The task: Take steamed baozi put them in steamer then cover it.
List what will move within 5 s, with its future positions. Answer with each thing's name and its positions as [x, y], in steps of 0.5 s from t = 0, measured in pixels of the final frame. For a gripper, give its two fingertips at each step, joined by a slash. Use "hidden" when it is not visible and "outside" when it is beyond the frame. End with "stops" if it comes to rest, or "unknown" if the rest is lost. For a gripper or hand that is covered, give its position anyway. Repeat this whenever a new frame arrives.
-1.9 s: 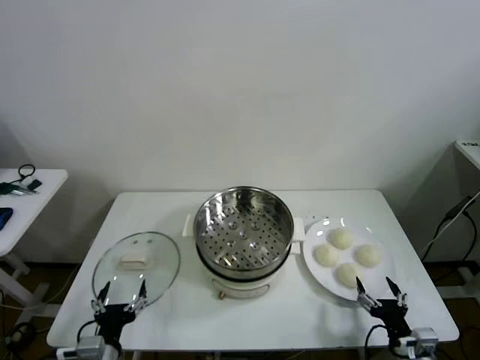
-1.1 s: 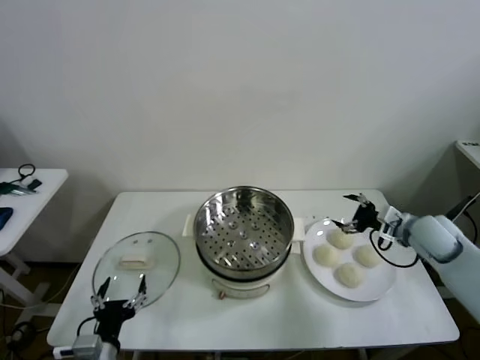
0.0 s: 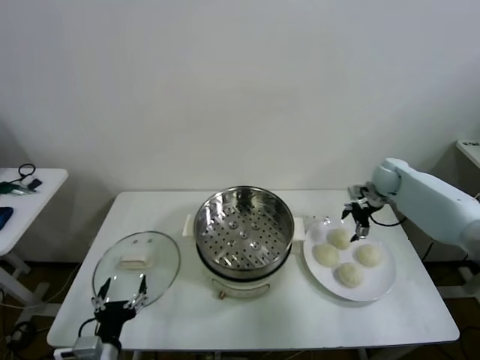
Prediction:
white baozi: [341, 238] [339, 238] [327, 219] [308, 188] [264, 190] [248, 212] [244, 212] stops
robot's left gripper: [108, 281]/[143, 278] [108, 283]/[142, 280] [108, 283]/[143, 280] [109, 281]/[144, 278] [108, 280]/[143, 278] [108, 282]/[143, 281] [108, 282]/[143, 280] [109, 282]/[144, 280] [106, 282]/[141, 280] [103, 286]/[139, 284] [102, 288]/[138, 286]
robot's right gripper: [339, 222]/[347, 244] [337, 227]/[344, 247] [333, 218]/[339, 237] [298, 174]/[312, 192] [248, 191]/[271, 201] [235, 209]/[257, 214] [229, 206]/[255, 212] [269, 172]/[293, 190] [324, 210]/[337, 235] [325, 235]/[332, 260] [324, 241]/[330, 266]

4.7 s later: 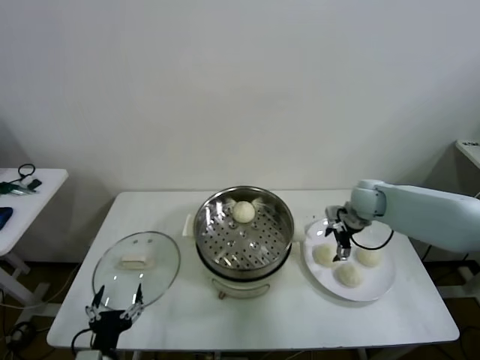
white baozi: [326, 255] [325, 253] [324, 244] [308, 208] [250, 195] [218, 223] [215, 231] stops
robot's right gripper: [324, 238]/[331, 263] [323, 244]/[328, 267] [323, 236]/[328, 258] [303, 184]/[310, 206] [237, 190]/[242, 214] [215, 217]/[218, 240] [215, 218]/[218, 245] [262, 199]/[271, 226] [332, 226]/[342, 253] [345, 251]/[354, 279] [348, 261]/[356, 289]

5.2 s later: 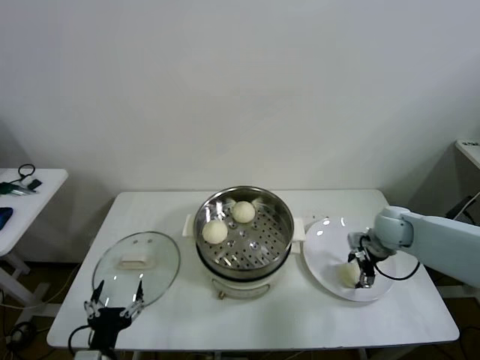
white baozi: [349, 274] [347, 272] [307, 231] [269, 216] [245, 245] [241, 255] stops
robot's right gripper: [346, 263]/[353, 289] [344, 260]/[350, 282] [310, 200]/[325, 219] [247, 216]/[272, 225] [231, 247]/[256, 250] [227, 256]/[253, 258] [238, 238]/[268, 244] [315, 195]/[338, 217] [358, 225]/[372, 251] [363, 240]/[372, 265] [363, 243]/[371, 267]

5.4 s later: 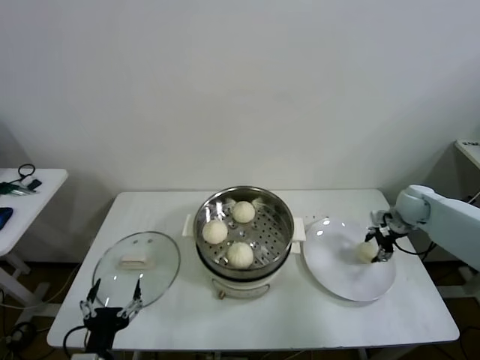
white baozi: [367, 252] [335, 200] [269, 205] [265, 224] [265, 232] stops
robot's left gripper: [99, 282]/[137, 282] [102, 280]/[140, 280] [100, 278]/[138, 278] [98, 278]/[136, 278] [97, 277]/[135, 277] [98, 273]/[136, 273] [100, 262]/[138, 263] [93, 251]/[131, 256] [98, 252]/[122, 266] [110, 258]/[120, 273] [121, 251]/[127, 266]
robot's right gripper: [364, 242]/[370, 263] [328, 192]/[334, 213] [268, 196]/[274, 220] [265, 219]/[271, 242] [261, 213]/[268, 240] [260, 164]/[255, 191] [334, 132]/[313, 150] [383, 183]/[357, 191] [392, 250]/[366, 252] [396, 267]/[368, 267] [399, 271]/[371, 270]

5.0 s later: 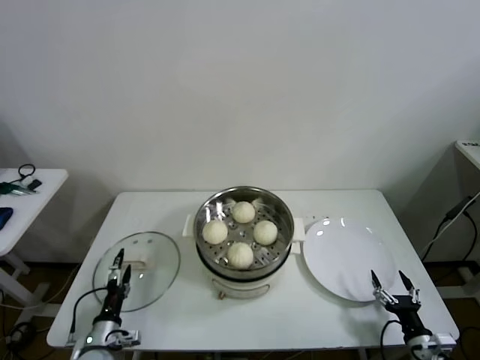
glass lid with white handle: [137, 271] [137, 271] [137, 271] [128, 266] [118, 235] [165, 225] [218, 223] [244, 225] stops
robot's left gripper: [121, 251]/[127, 266] [122, 247]/[128, 262] [127, 252]/[129, 258] [124, 252]/[125, 253] [98, 218]/[99, 220] [145, 197]/[146, 199] [210, 199]/[210, 201] [239, 199]/[239, 200] [239, 203]/[239, 205] stops
robot's right gripper: [399, 271]/[371, 270] [398, 271]/[370, 269] [396, 271]/[369, 268] [396, 270]/[368, 268] [397, 268]/[368, 266] [391, 263]/[362, 262] [389, 264]/[360, 264] [391, 266]/[362, 266] stops

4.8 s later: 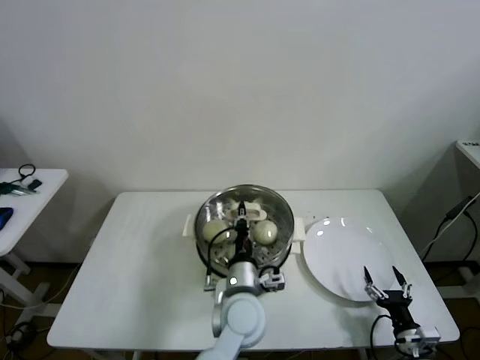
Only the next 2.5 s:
robot's left gripper: [240, 203]/[240, 205] [235, 205]/[235, 207] [237, 206]/[237, 209] [233, 199]/[238, 215] [203, 199]/[225, 220] [129, 227]/[163, 235]

